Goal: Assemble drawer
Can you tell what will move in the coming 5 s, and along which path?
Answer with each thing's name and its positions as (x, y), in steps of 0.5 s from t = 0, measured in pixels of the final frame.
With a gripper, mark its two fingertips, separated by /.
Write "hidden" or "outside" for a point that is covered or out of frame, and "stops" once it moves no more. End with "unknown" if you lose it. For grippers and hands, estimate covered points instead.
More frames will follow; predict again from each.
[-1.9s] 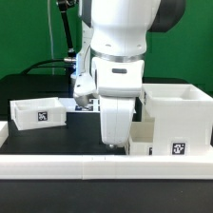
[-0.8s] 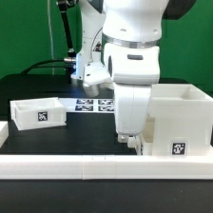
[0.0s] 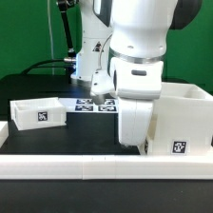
gripper: (126, 144)/(124, 122) (114, 141)/(110, 120) (81, 105)/(81, 92) (73, 97)/(76, 85) (64, 100)/(76, 90) (46, 91)/(70, 86) (45, 92)/(73, 89) (36, 99)/(62, 96) (35, 110)/(61, 106) (37, 115)/(61, 111) (46, 114)/(53, 113)

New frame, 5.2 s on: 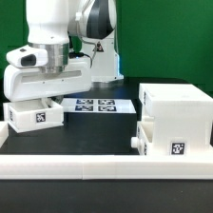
white drawer with knob: (34, 115) (38, 112) (53, 101) (69, 93) (79, 98) (91, 101) (100, 110) (106, 116) (111, 119) (116, 122) (118, 123)
gripper: (48, 113)/(51, 113) (49, 113)/(50, 113) (72, 95)/(74, 95) (76, 90)/(77, 90) (77, 93)/(77, 93) (77, 97)/(76, 96) (86, 103)/(86, 103) (88, 109)/(88, 108) (95, 114)/(95, 113) (102, 117)/(102, 116) (103, 119)/(103, 118)

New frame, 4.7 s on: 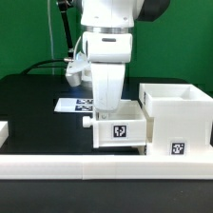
white drawer cabinet housing: (177, 122) (177, 122) (177, 122) (177, 122) (178, 122) (176, 122) (171, 121) (170, 121) (170, 121) (170, 121) (175, 122)
white drawer with knob: (165, 142) (165, 142) (165, 142) (166, 142) (166, 142) (165, 142) (159, 142) (158, 142) (158, 142) (158, 142) (163, 142)
white drawer with knob: (118, 123) (118, 122) (118, 120) (122, 119) (126, 121) (128, 122) (124, 122) (124, 122) (124, 121) (124, 121) (131, 121)
gripper: (102, 118)/(102, 118) (103, 119)/(103, 118) (102, 117)/(102, 116) (105, 115)/(105, 115) (109, 119)/(109, 118) (113, 119)/(113, 118) (107, 119)/(107, 118) (107, 120)/(107, 116) (103, 102)/(101, 92) (71, 96)/(71, 86) (73, 122)/(72, 108)

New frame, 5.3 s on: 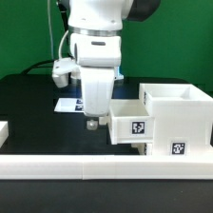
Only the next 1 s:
white drawer with knob: (135, 121) (154, 122) (167, 121)
gripper: (88, 126)/(85, 112) (111, 124)/(106, 110) (125, 124)/(121, 110)

